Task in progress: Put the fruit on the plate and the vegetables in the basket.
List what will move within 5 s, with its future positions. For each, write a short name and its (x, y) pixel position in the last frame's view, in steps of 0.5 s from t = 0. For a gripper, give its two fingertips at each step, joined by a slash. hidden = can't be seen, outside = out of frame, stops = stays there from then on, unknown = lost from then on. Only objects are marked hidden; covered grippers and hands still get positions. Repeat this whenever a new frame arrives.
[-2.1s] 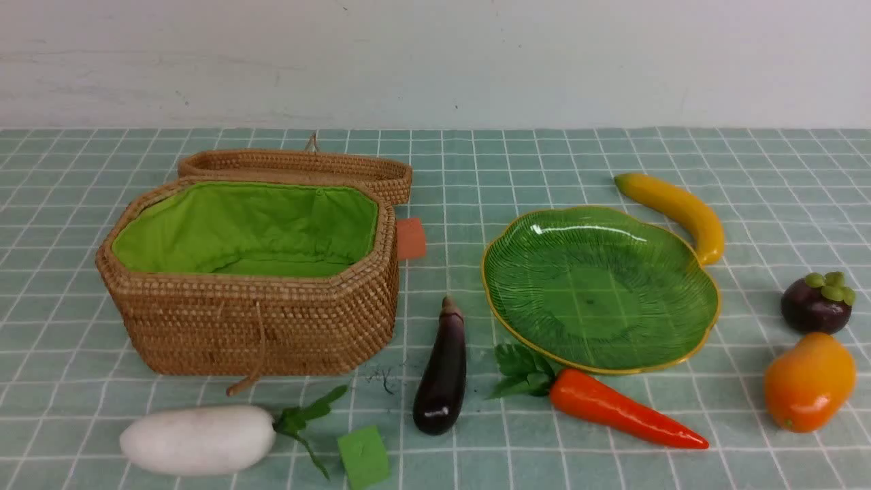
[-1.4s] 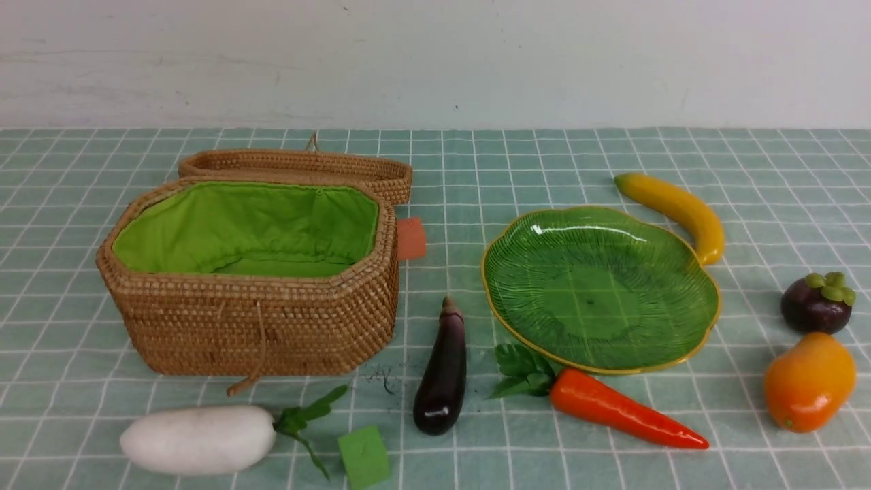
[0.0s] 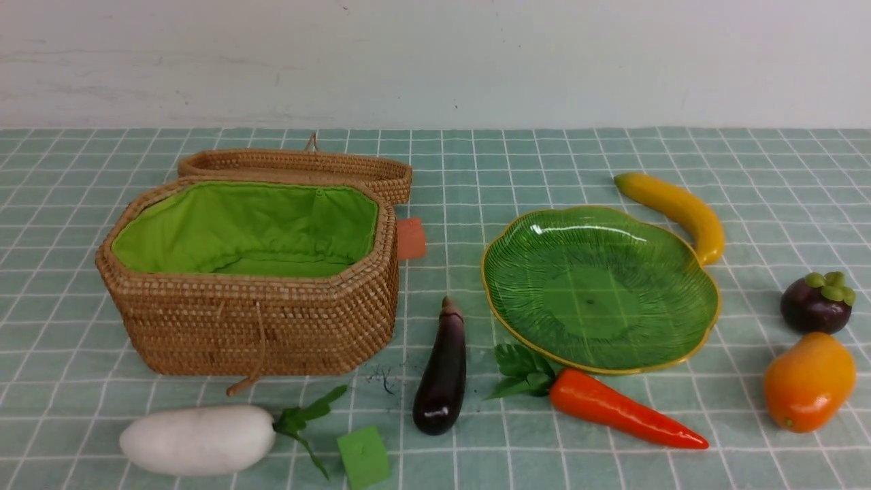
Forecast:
robot's left gripper: outside outside outside (12, 312)/(12, 312) (158, 359)/(158, 359) (234, 282)/(234, 282) (245, 291)/(245, 292) (236, 285)/(236, 285) (183, 233)/(183, 233) (145, 439)/(145, 439) (163, 474)/(163, 474)

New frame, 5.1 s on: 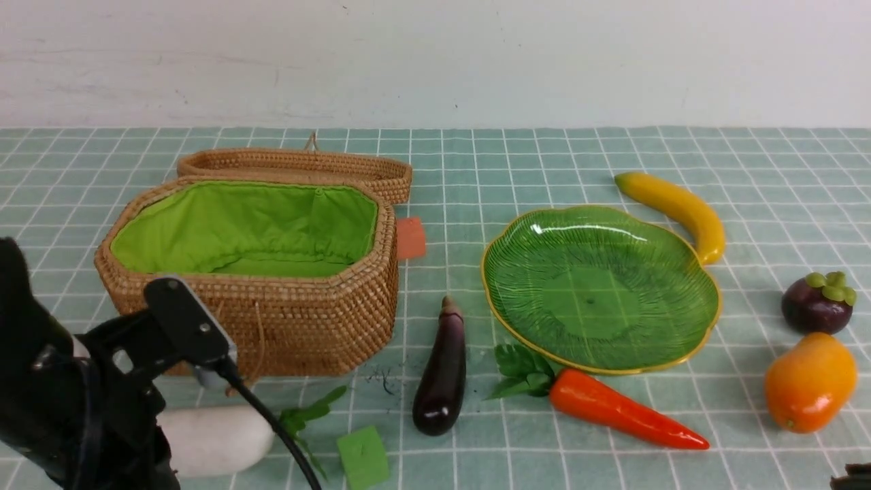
white radish with leaves: (211, 438) (218, 435) (226, 430) (223, 350) (220, 270) (218, 191) (229, 204) (240, 218) (249, 229) stops
purple eggplant: (441, 373) (441, 373) (441, 373) (441, 373) (441, 373) (441, 373) (441, 373) (441, 373) (434, 357) (400, 275) (366, 193)
robot's left gripper: (160, 489)/(161, 489) (165, 402)/(186, 470) (202, 413)/(206, 478) (179, 461)/outside (159, 187)/(190, 250) (179, 188)/(210, 242) (216, 231)/(259, 262) (481, 419)/(497, 429) (430, 360)/(475, 383) (421, 392)/(461, 409) (366, 234)/(409, 272)
robot's right gripper: outside outside outside outside (742, 273)/(763, 260) (822, 227)/(841, 215) outside outside outside outside outside

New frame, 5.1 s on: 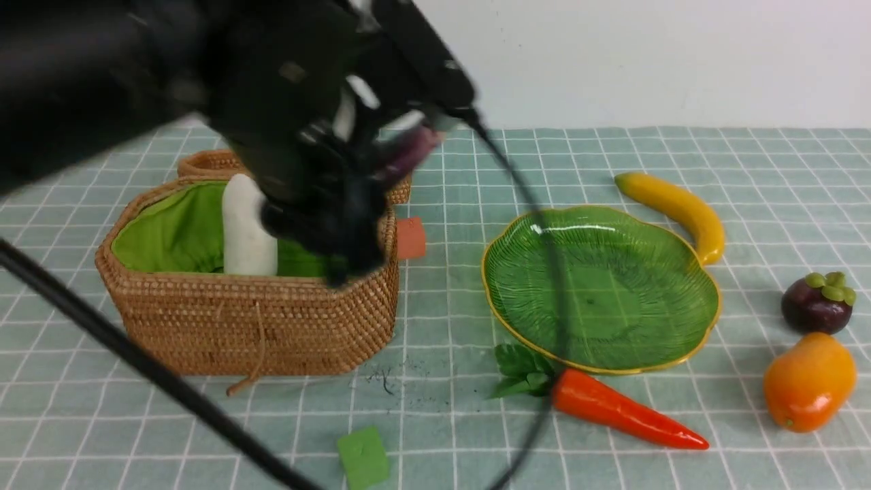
white radish with leaves: (249, 235) (238, 238) (228, 241) (219, 244) stops
orange carrot with leaves: (602, 402) (602, 402) (602, 402) (602, 402) (602, 402) (602, 402) (602, 402) (551, 403) (364, 316) (252, 264) (252, 264)
robot's left gripper: (309, 177)/(340, 226) (226, 184)/(236, 228) (210, 165)/(222, 228) (313, 179)/(313, 179) (232, 403)/(232, 404) (98, 445)/(98, 445) (102, 464)/(102, 464) (87, 438)/(87, 438) (14, 333)/(14, 334) (18, 337)/(18, 337) (86, 410)/(86, 411)
robot's right gripper: outside outside outside outside (733, 359)/(738, 355) (666, 416)/(685, 391) (624, 454)/(638, 421) (588, 458)/(595, 430) (293, 190)/(308, 162) (307, 215)/(348, 161) (717, 171)/(719, 171)

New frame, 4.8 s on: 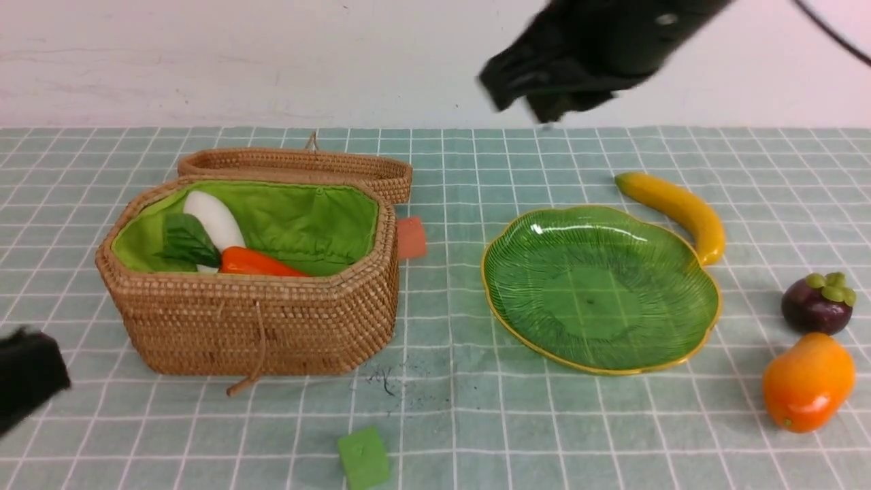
orange mango: (808, 382) (808, 382) (806, 385) (750, 306) (683, 291) (615, 275) (613, 274) (605, 282) (607, 277) (603, 276) (599, 274)
dark purple mangosteen: (818, 304) (818, 304) (818, 304) (818, 304) (818, 304) (818, 304) (818, 304) (820, 295) (717, 282) (624, 324) (599, 327)
robot's left gripper: (53, 357)/(53, 357) (105, 459)/(105, 459) (107, 470)/(107, 470) (109, 450)/(109, 450) (137, 455)/(137, 455) (138, 460)/(139, 461) (137, 450)/(139, 452) (137, 449)/(139, 452) (130, 436)/(132, 439) (129, 432)/(131, 436) (155, 389)/(159, 394)
robot's right gripper: (547, 107)/(555, 103) (834, 361)/outside (758, 370)/(827, 403) (691, 293)/(753, 311) (579, 278)/(639, 282) (790, 281)/(855, 291) (791, 287)/(863, 304) (783, 306)/(844, 317) (665, 268)/(723, 273) (669, 249)/(735, 250) (702, 205)/(749, 209)

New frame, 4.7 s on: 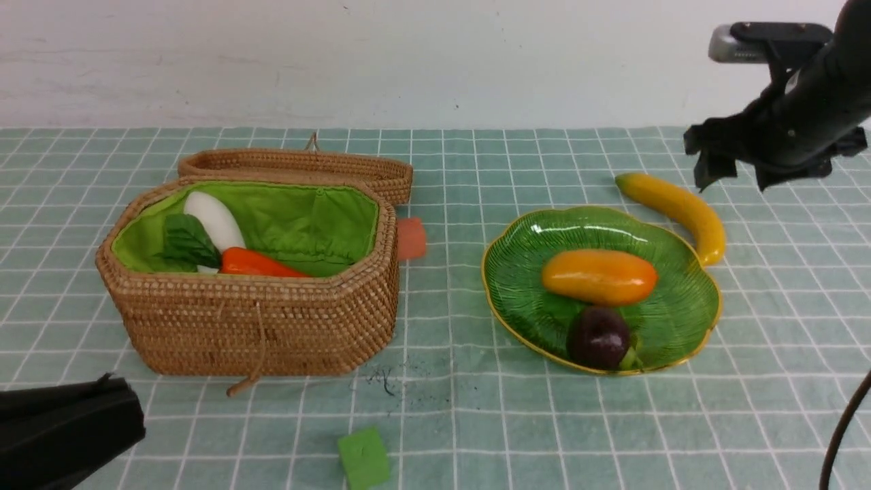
dark purple mangosteen: (602, 339) (597, 318) (602, 309) (603, 307) (603, 307) (599, 311) stops
yellow banana: (680, 210) (680, 210) (685, 208) (681, 224) (669, 256) (652, 295) stops
robot's left gripper: (132, 408)/(134, 412) (154, 388)/(158, 392) (163, 381)/(167, 386) (104, 301)/(109, 304) (85, 278)/(91, 281) (76, 273)/(81, 276) (7, 413)/(7, 413) (82, 487)/(82, 487) outside outside outside
robot's right gripper: (698, 185)/(756, 184) (686, 216)/(731, 222) (694, 235)/(722, 236) (717, 164)/(749, 163) (685, 281)/(720, 288) (651, 260)/(712, 270) (850, 325)/(851, 325) outside outside outside outside

